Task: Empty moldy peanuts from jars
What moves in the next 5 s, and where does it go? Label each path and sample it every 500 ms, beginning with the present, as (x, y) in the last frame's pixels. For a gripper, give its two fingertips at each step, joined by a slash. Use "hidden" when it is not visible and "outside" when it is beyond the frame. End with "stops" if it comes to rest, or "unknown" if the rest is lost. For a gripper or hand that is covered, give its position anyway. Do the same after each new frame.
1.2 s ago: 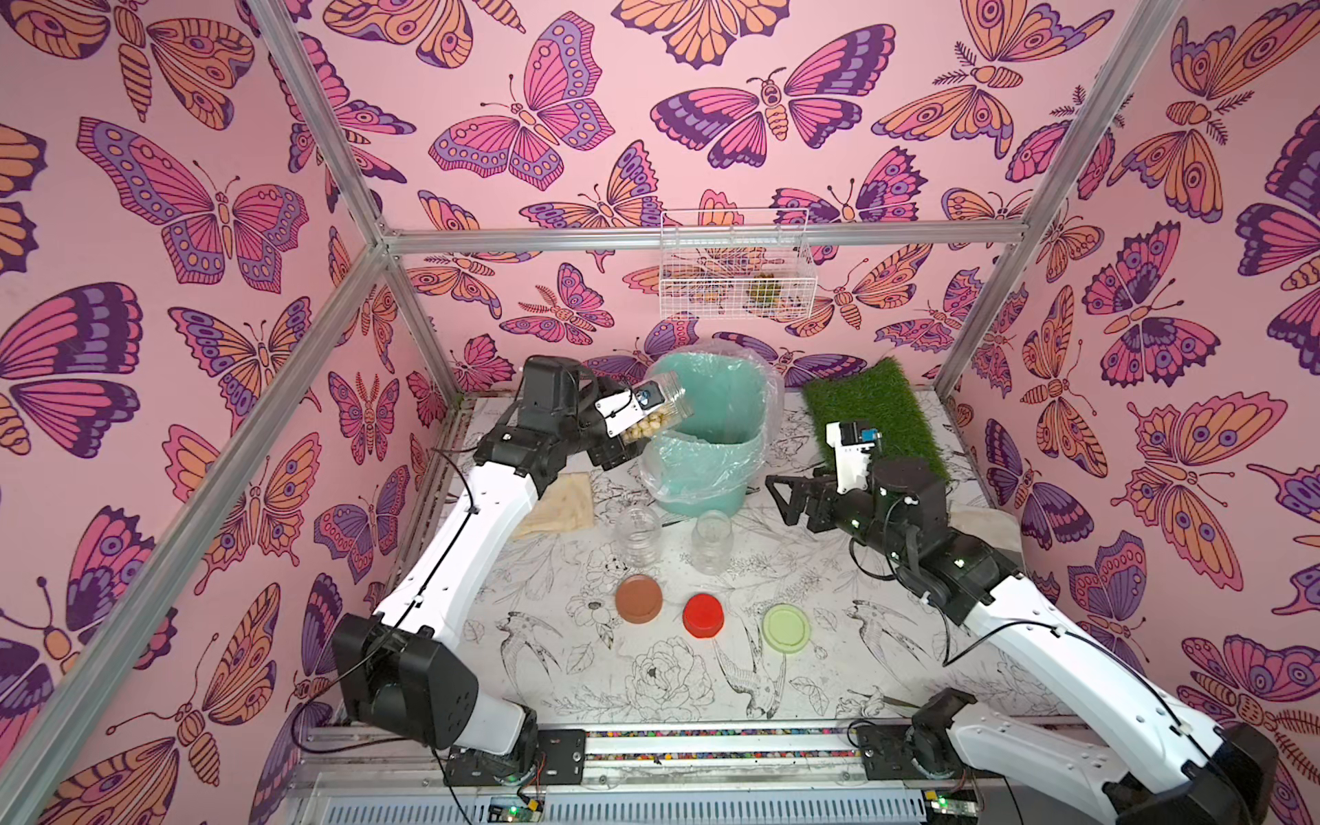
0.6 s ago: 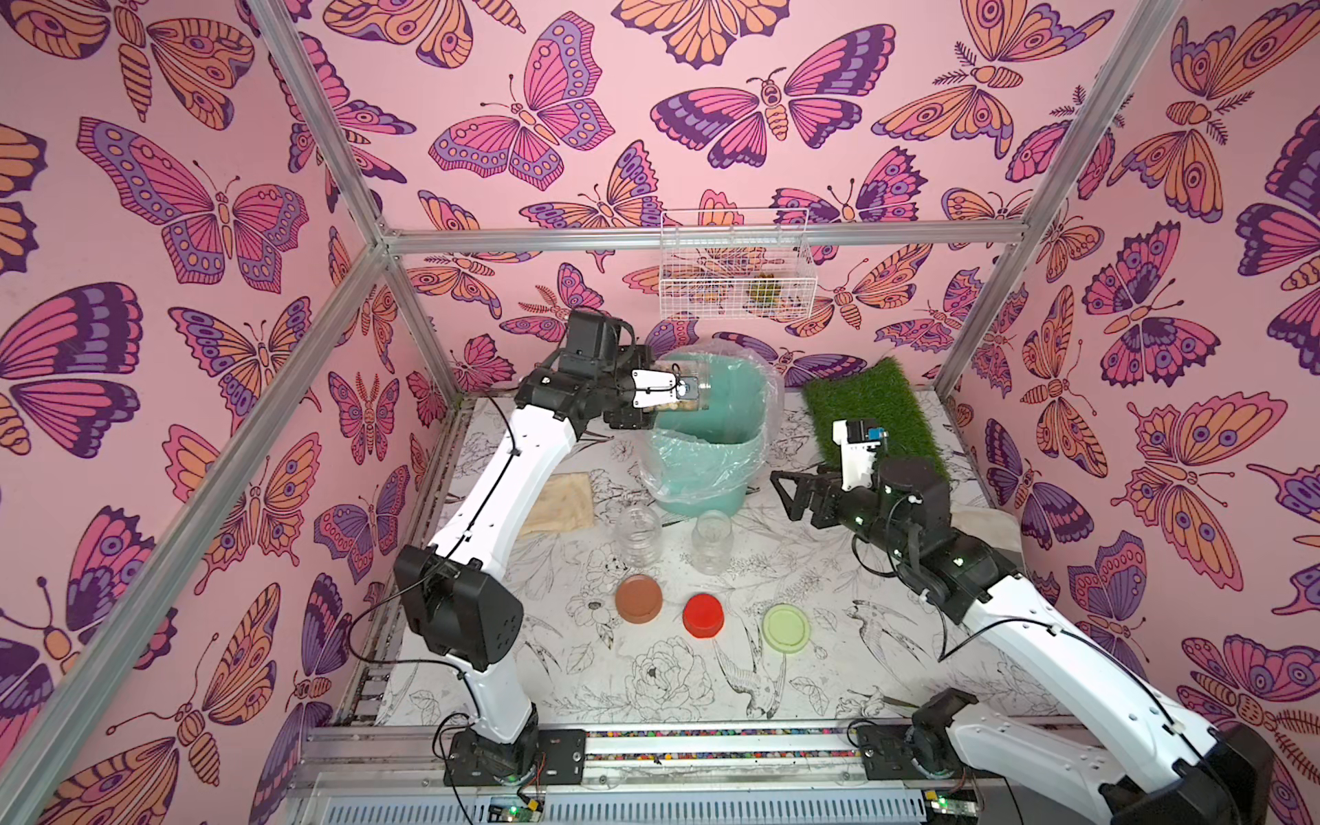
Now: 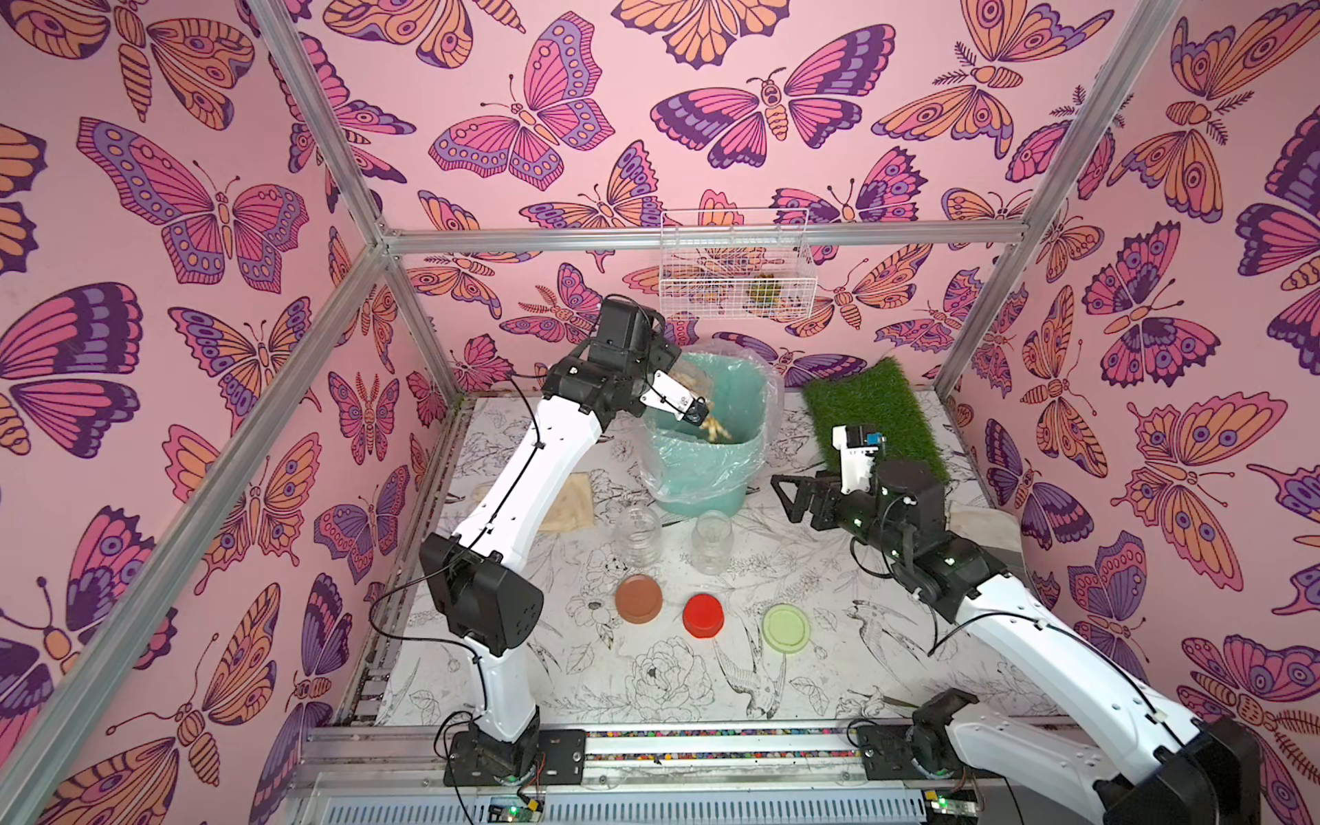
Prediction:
clear plastic jar: (687, 392) (691, 392) (687, 383) (686, 399) (688, 427) (694, 446) (700, 455) (712, 447) (758, 464) (810, 505) (811, 537)
robot's left gripper: (671, 348)/(647, 388) (679, 348)/(648, 383) (680, 342)/(658, 384) (661, 357)/(662, 413) (675, 405)/(676, 461) (684, 423)/(684, 479) (678, 435)/(684, 489) (666, 434)/(680, 499) (636, 444)/(662, 503) (614, 474)/(647, 530) (613, 504)/(646, 556)
robot's right gripper: (773, 479)/(816, 476) (771, 478)/(812, 476) (772, 474)/(810, 473) (756, 421)/(773, 418) (718, 433)/(731, 423) (697, 445)/(710, 438) (697, 453)/(700, 451) (711, 449)/(715, 448) (781, 437)/(785, 436) (843, 506)/(850, 504) (832, 535)/(839, 533)

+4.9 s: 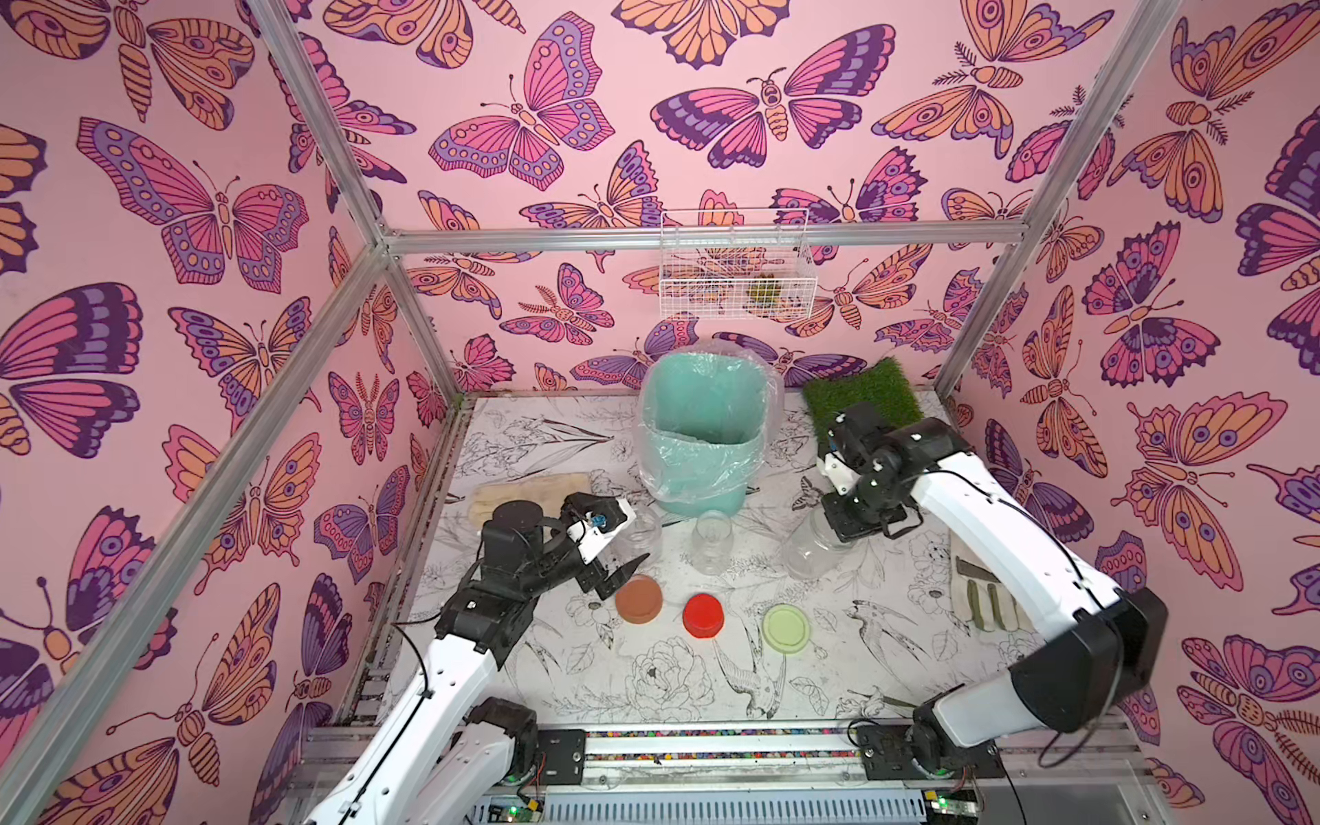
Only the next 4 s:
clear plastic jar: (817, 536) (790, 538) stops
robot's left gripper: (613, 500)/(646, 553) (610, 515)/(644, 563) (607, 510)/(642, 556) (598, 500)/(637, 543) (504, 463)/(561, 474) (484, 525)/(537, 514) (498, 514)/(550, 505) (502, 510)/(553, 502) (509, 506)/(560, 502)
robot's right gripper: (839, 533)/(847, 531) (810, 531)/(817, 529) (796, 530)/(813, 527) (779, 510)/(819, 504) (844, 455)/(904, 458) (865, 496)/(922, 506) stops

